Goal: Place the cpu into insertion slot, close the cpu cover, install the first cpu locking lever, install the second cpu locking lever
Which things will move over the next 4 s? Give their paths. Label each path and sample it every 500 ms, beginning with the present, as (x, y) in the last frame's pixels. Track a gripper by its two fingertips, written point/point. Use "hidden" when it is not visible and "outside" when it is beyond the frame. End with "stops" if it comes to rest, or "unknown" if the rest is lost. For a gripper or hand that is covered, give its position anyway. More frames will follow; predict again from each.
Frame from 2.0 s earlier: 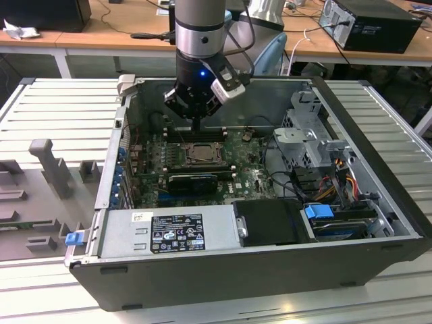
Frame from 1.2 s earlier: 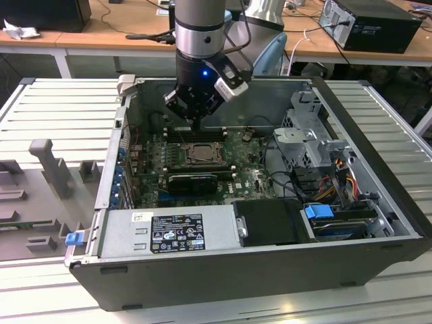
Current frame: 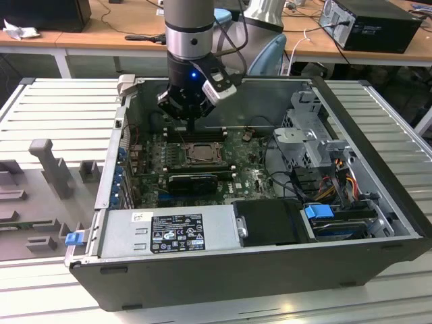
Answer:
gripper: (190, 140)/(190, 140) (191, 140)/(190, 140) (191, 141)/(191, 141) (190, 141)/(190, 141) (187, 141)/(187, 141) (183, 141)/(182, 141) (174, 141)/(174, 141) (167, 140)/(166, 140) (166, 137)/(166, 137)

